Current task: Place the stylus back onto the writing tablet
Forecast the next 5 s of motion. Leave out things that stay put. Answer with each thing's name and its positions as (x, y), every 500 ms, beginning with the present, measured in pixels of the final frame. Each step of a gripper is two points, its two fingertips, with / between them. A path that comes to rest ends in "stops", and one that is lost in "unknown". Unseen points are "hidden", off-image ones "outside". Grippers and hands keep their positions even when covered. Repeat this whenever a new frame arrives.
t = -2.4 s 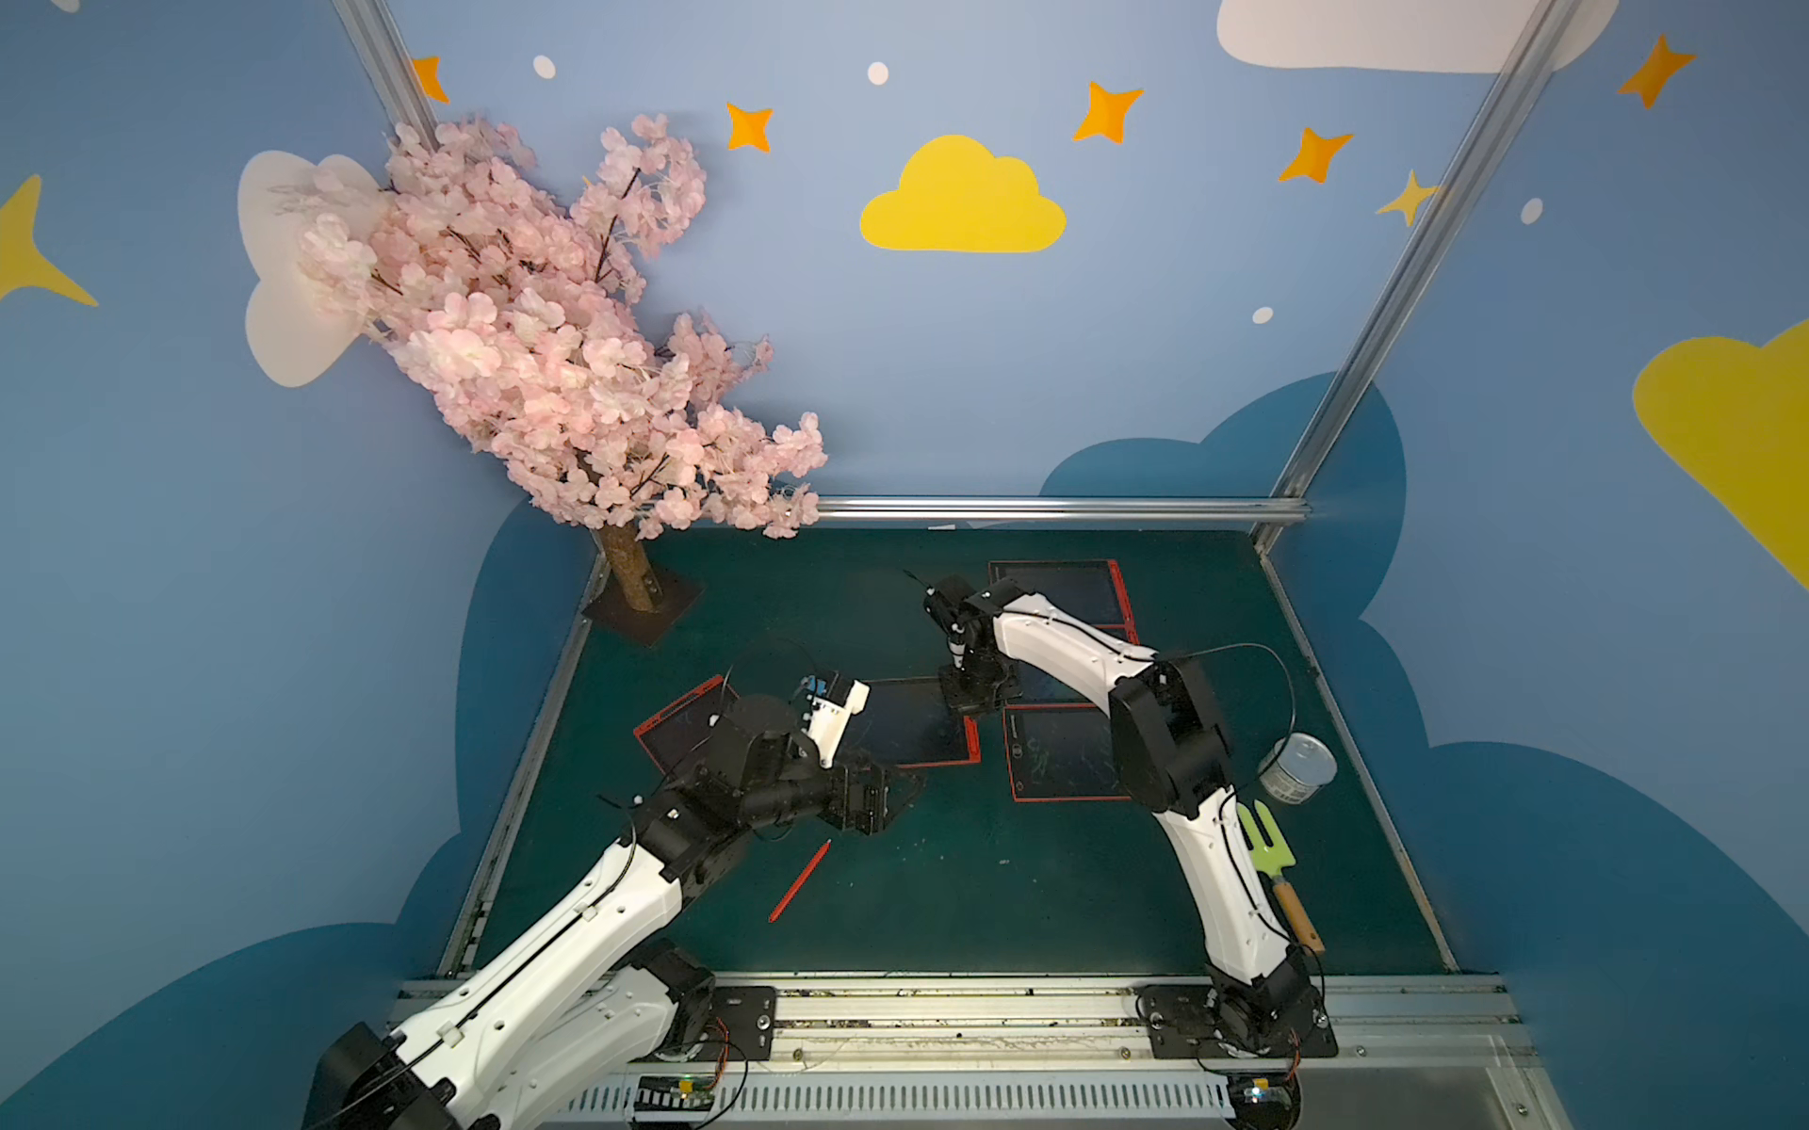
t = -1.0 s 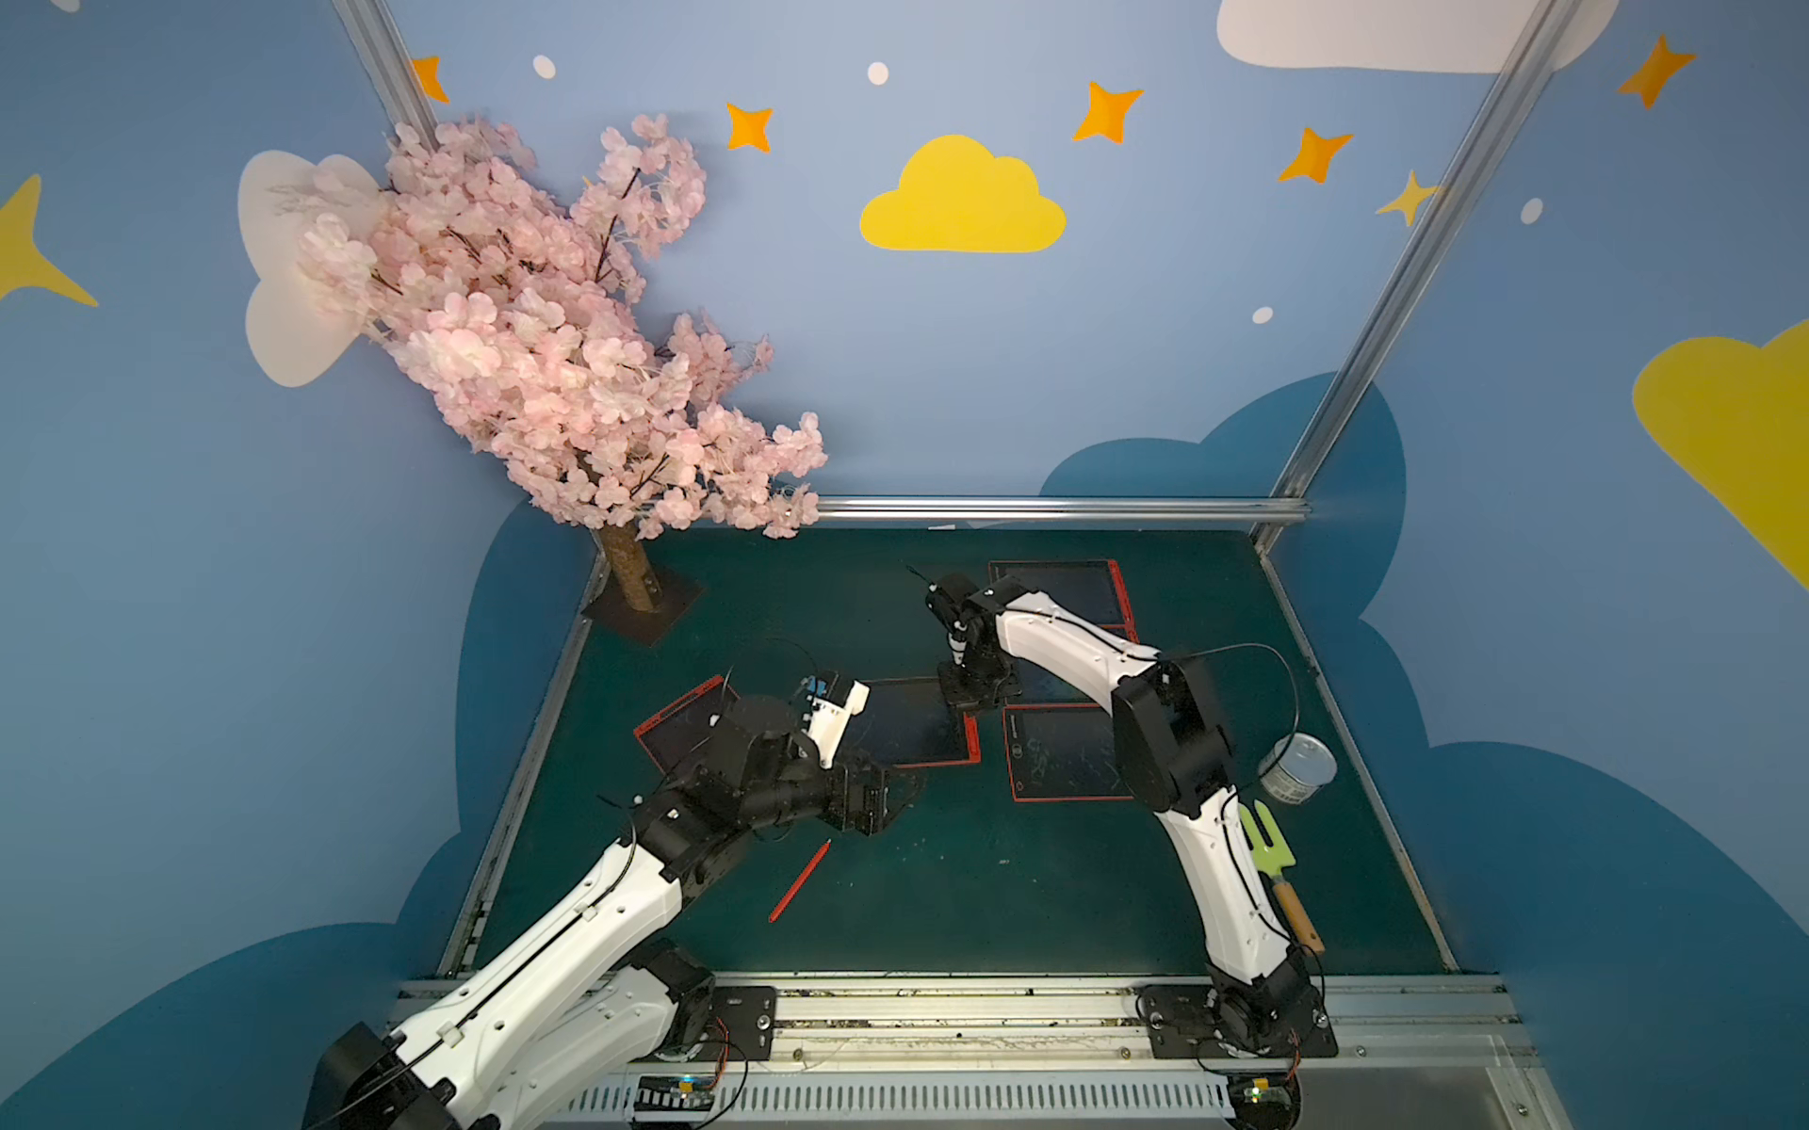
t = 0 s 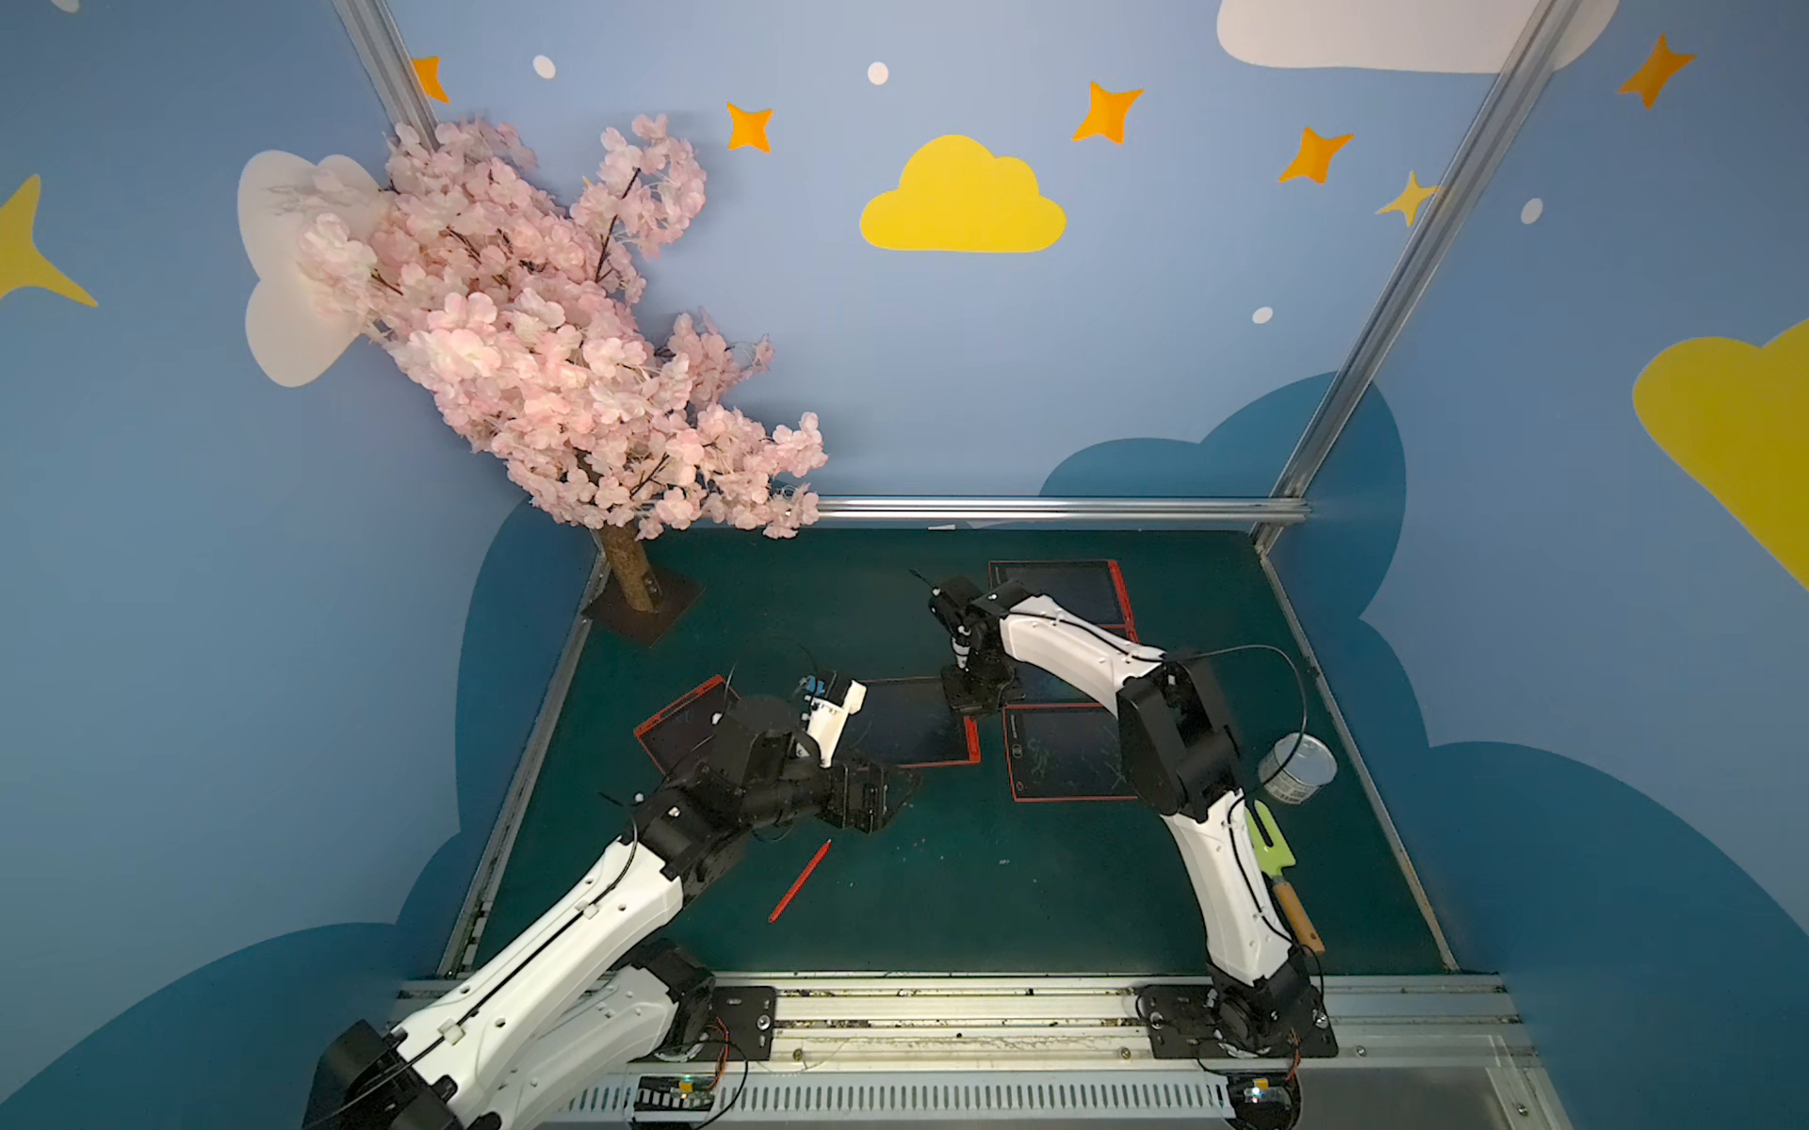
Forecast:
red stylus: (969, 718) (969, 718) (969, 718) (969, 718) (969, 718) (975, 699) (980, 685) (984, 682) (988, 679) (988, 668) (985, 651)
red-framed writing tablet: (907, 720) (907, 720) (907, 720) (907, 720) (907, 720) (912, 703) (917, 688) (920, 682) (923, 675) (923, 665) (922, 652)
left gripper: (919, 783)/(910, 808) (914, 783)/(905, 808) (909, 783)/(901, 808) (909, 769)/(901, 794) (908, 758)/(898, 784) (914, 738)/(903, 760) (924, 727)/(914, 747) (934, 729)/(925, 750) (943, 731)/(937, 753) (958, 709)/(953, 730) (976, 671)/(973, 689)
right gripper: (961, 715)/(981, 715) (998, 737)/(1009, 728) (1034, 759)/(1037, 741) (1064, 773)/(1066, 751) (1067, 785)/(1070, 763) (1058, 791)/(1061, 768) stops

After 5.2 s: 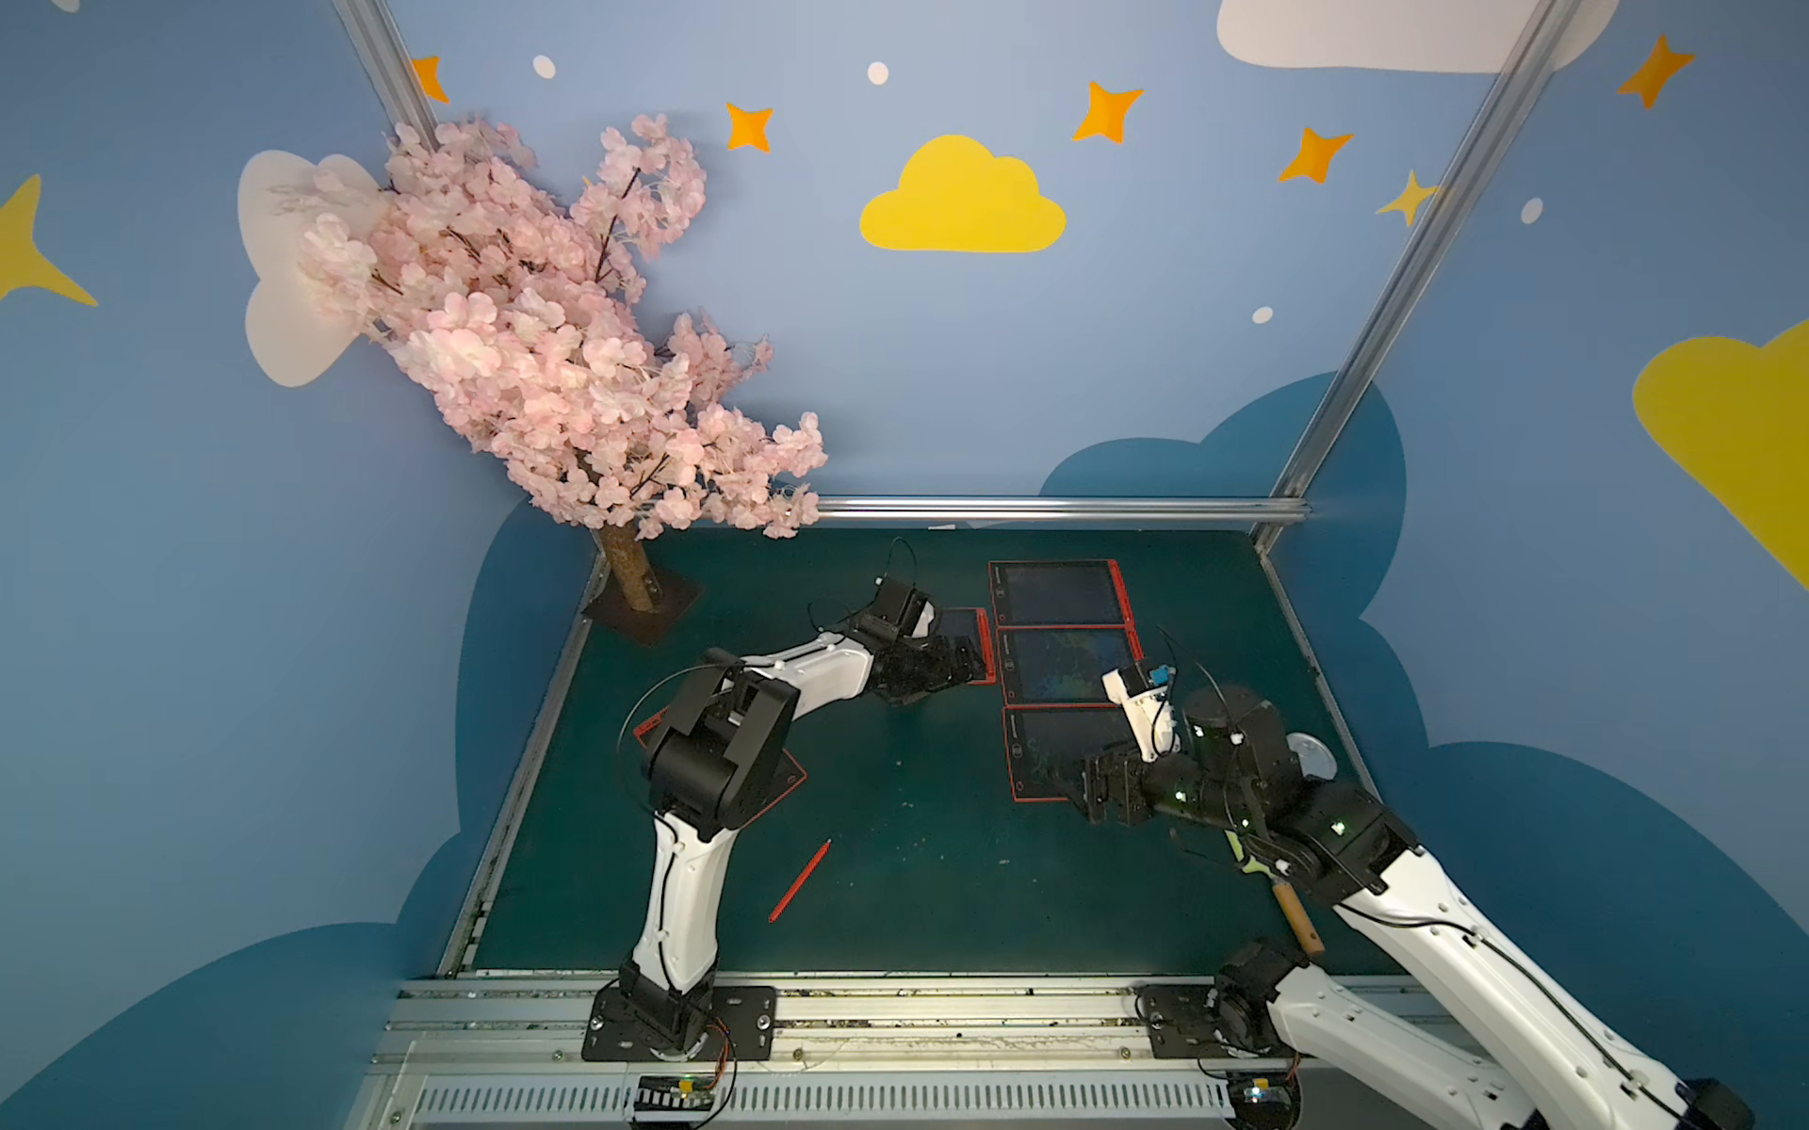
red-framed writing tablet: (721, 757) (721, 757) (721, 757) (721, 757) (730, 754) (759, 744) (779, 750) (802, 761) (819, 773) stops
left gripper: (984, 655)/(981, 672) (907, 667)/(906, 689) (746, 693)/(754, 712) (696, 694)/(705, 711) (694, 671)/(705, 688) (737, 640)/(747, 657) (801, 632)/(805, 649) (863, 640)/(863, 657) (911, 658)/(909, 675) (932, 675)/(926, 692) (913, 673)/(907, 692)

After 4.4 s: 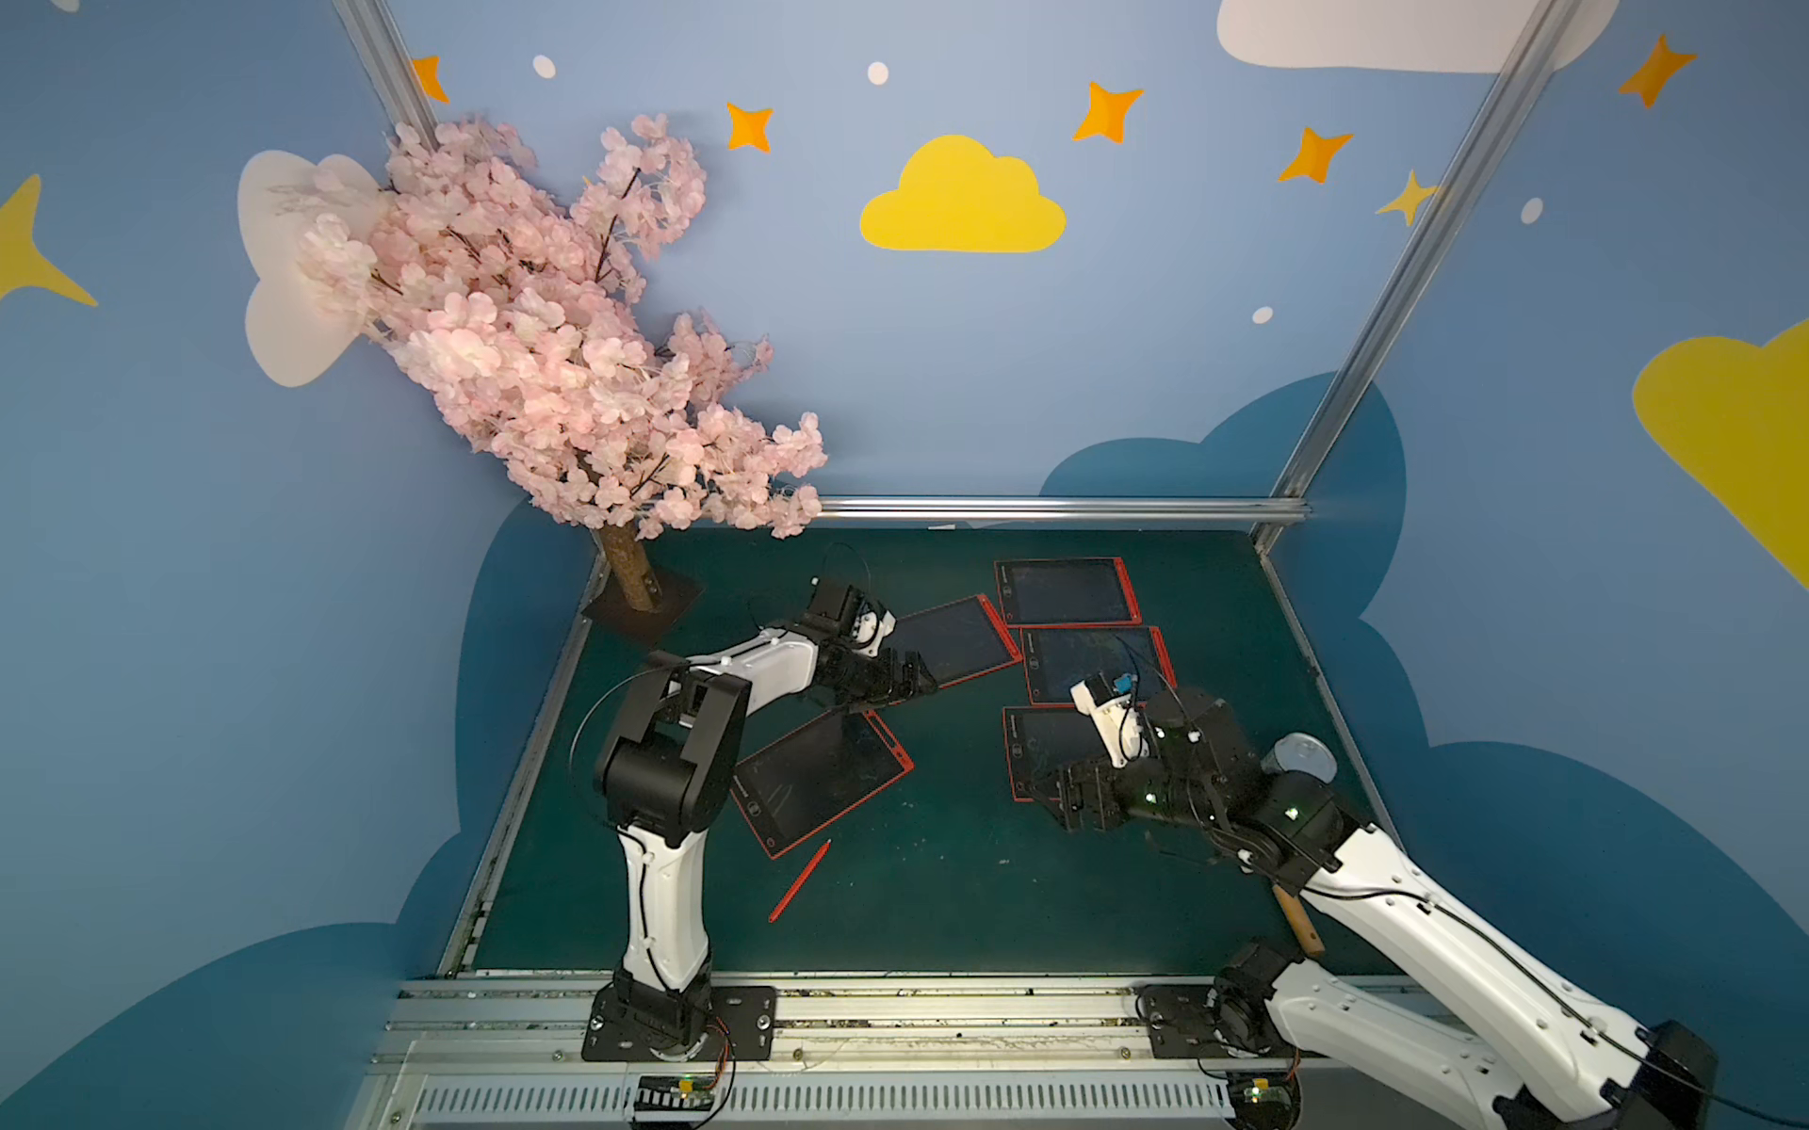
red stylus: (800, 879) (800, 879) (800, 879) (800, 879) (803, 882) (807, 884) (808, 884) (808, 884) (808, 884) (811, 896) (832, 910)
left gripper: (936, 675)/(930, 692) (916, 673)/(911, 692) (890, 667)/(887, 686) (908, 677)/(903, 697) (934, 693)/(928, 713) (938, 729)/(931, 749) (903, 789)/(891, 807) (854, 853)/(831, 864) (840, 870)/(817, 876) (837, 877)/(819, 880) (846, 881)/(831, 881)

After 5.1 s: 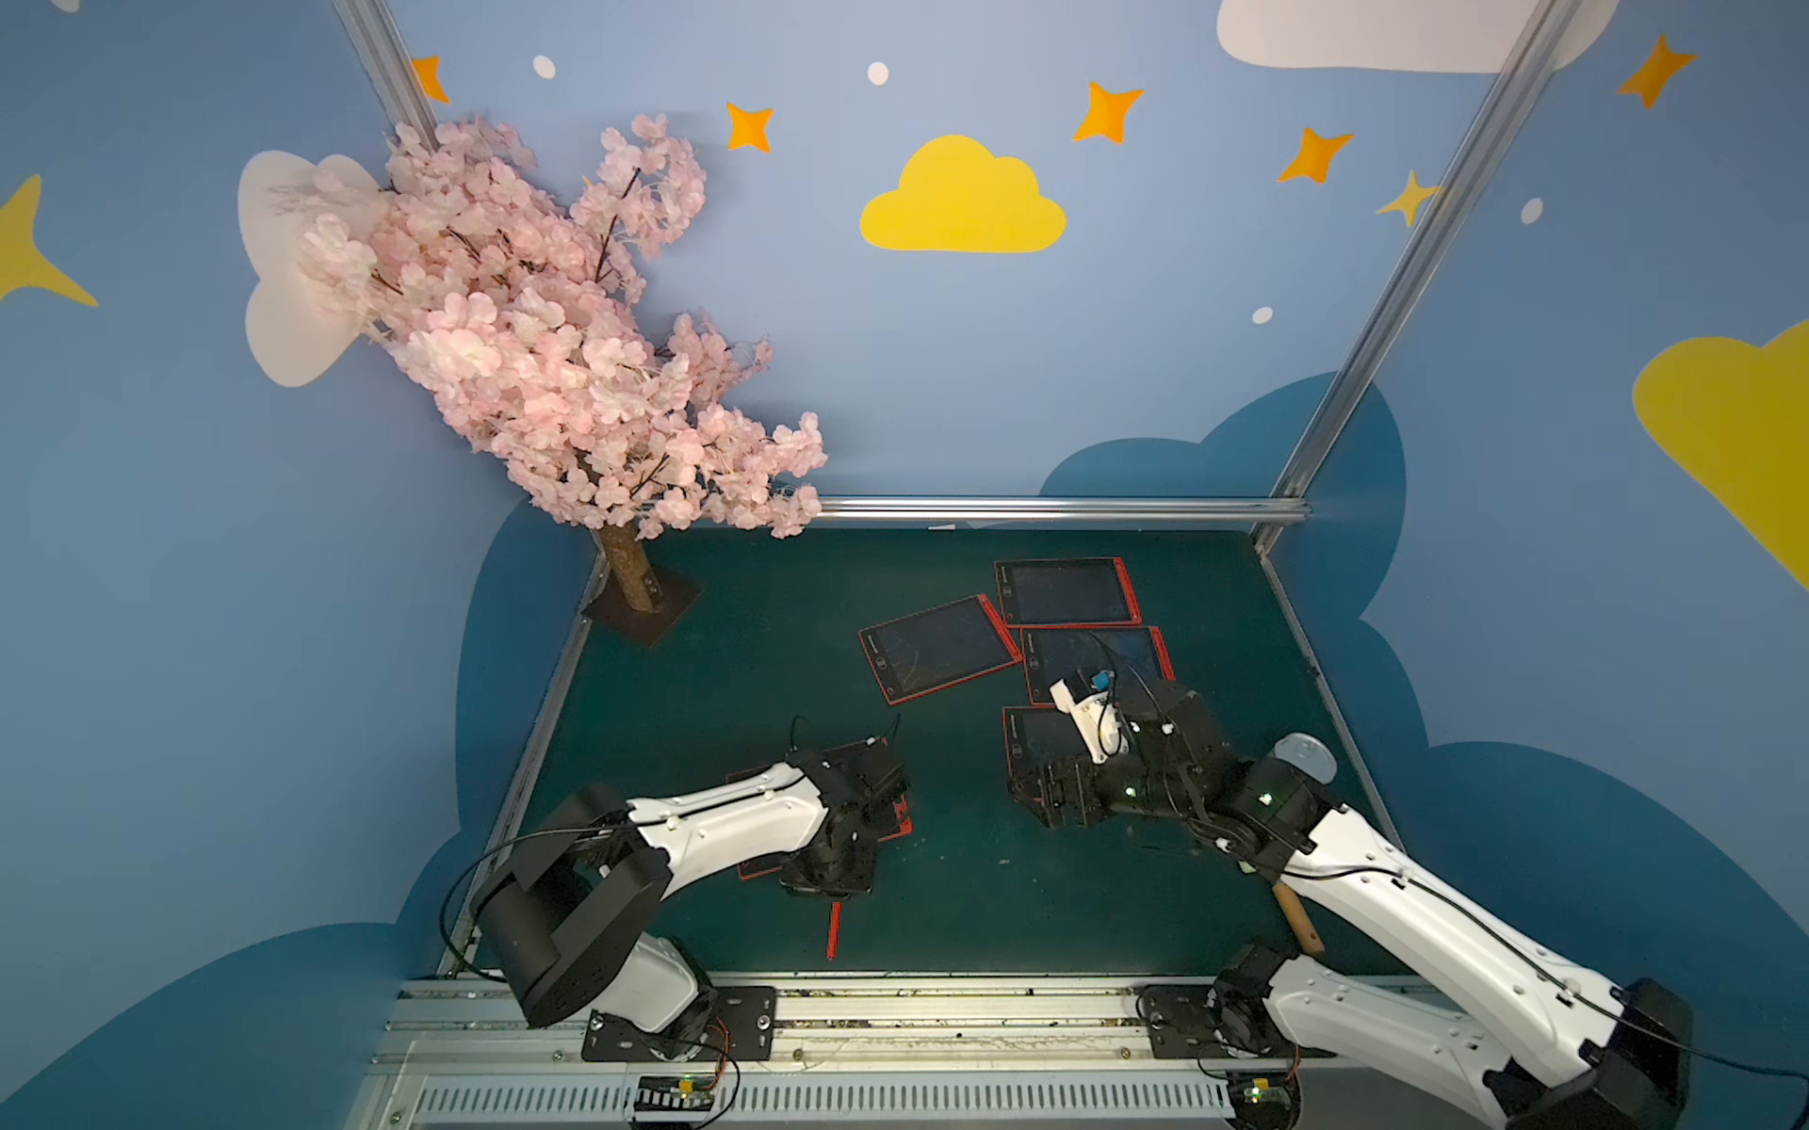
red stylus: (837, 912) (842, 912) (842, 912) (859, 912) (882, 836) (894, 796) stops
left gripper: (848, 881)/(834, 881) (851, 884)/(840, 884) (851, 884)/(842, 884) (865, 884)/(856, 884) (879, 808)/(879, 819) (891, 773)/(891, 784) stops
right gripper: (1009, 797)/(1012, 774) (1009, 797)/(1012, 774) (1009, 797)/(1012, 774) (1009, 794)/(1012, 771) (986, 794)/(986, 771) (923, 794)/(921, 771) (904, 793)/(900, 771) stops

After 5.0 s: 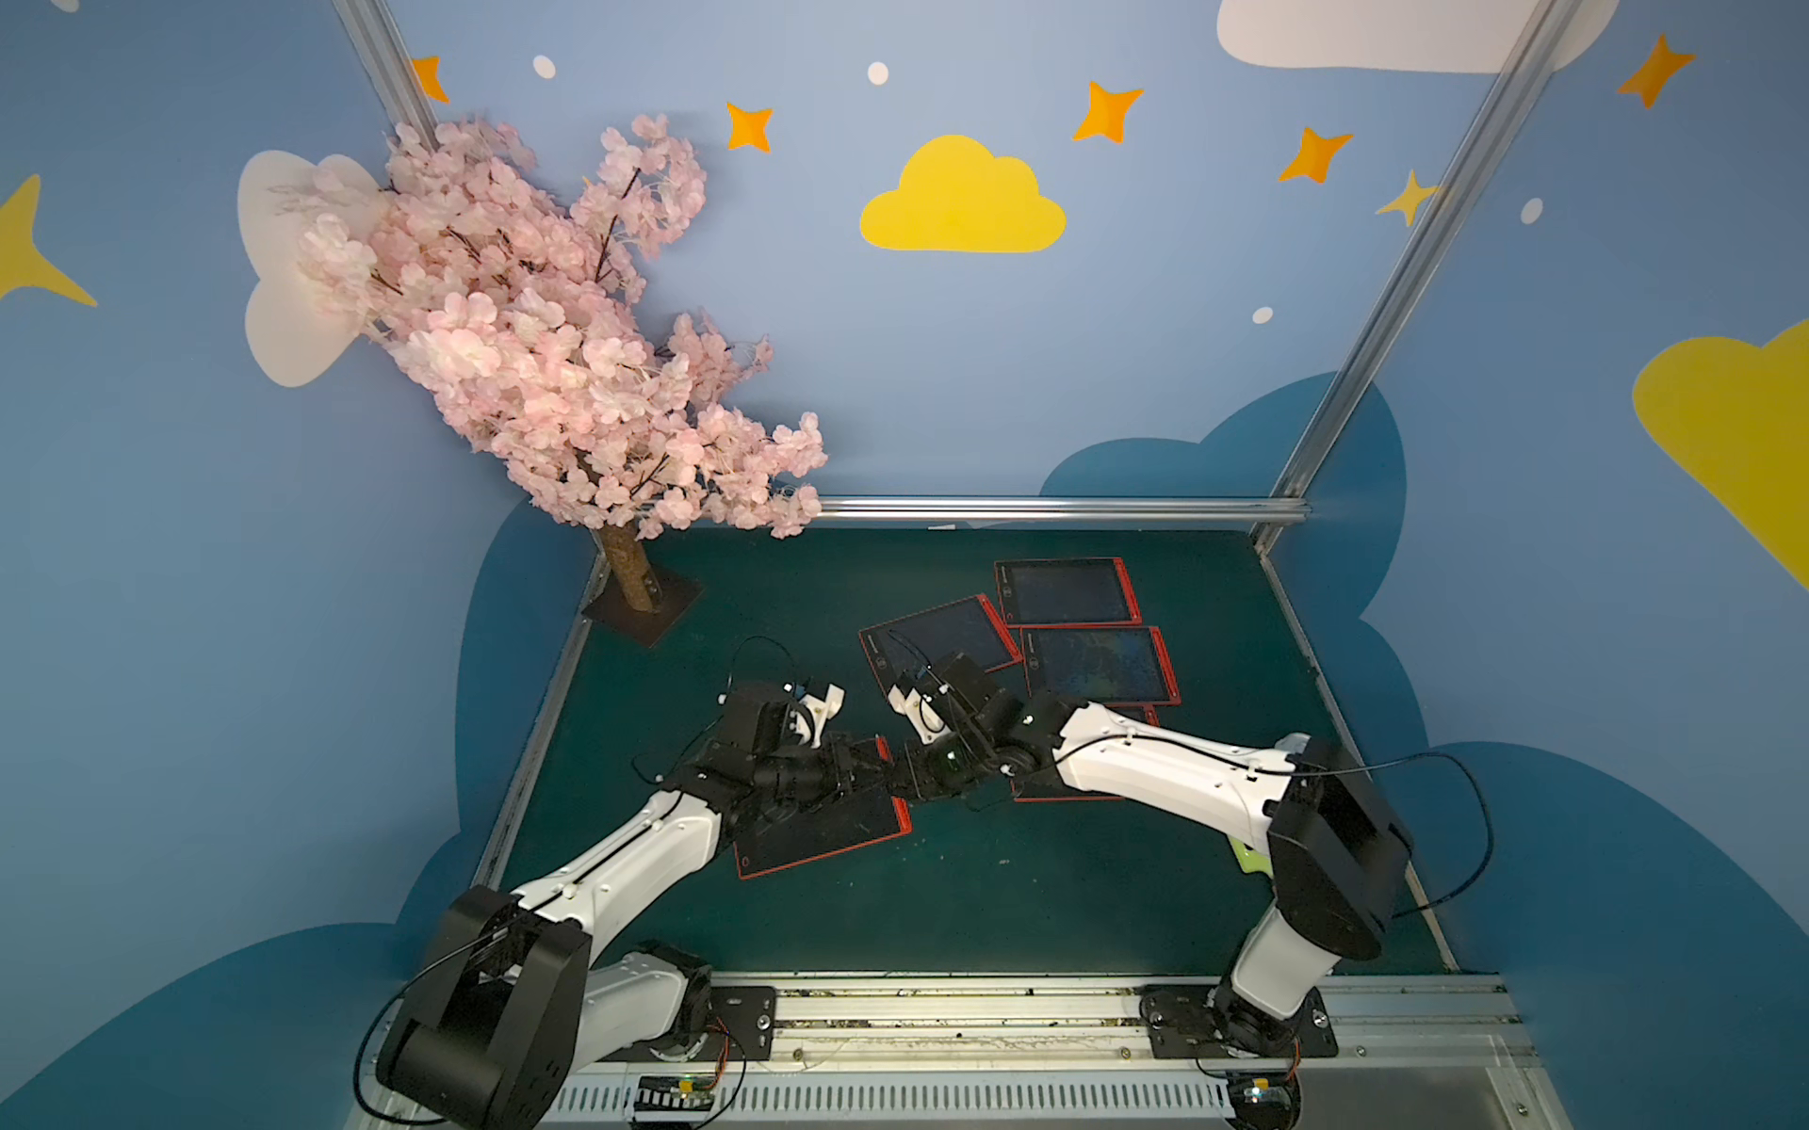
left gripper: (893, 766)/(893, 777) (893, 760)/(893, 783) (856, 760)/(856, 783) (861, 770)/(861, 795) (871, 780)/(868, 805) stops

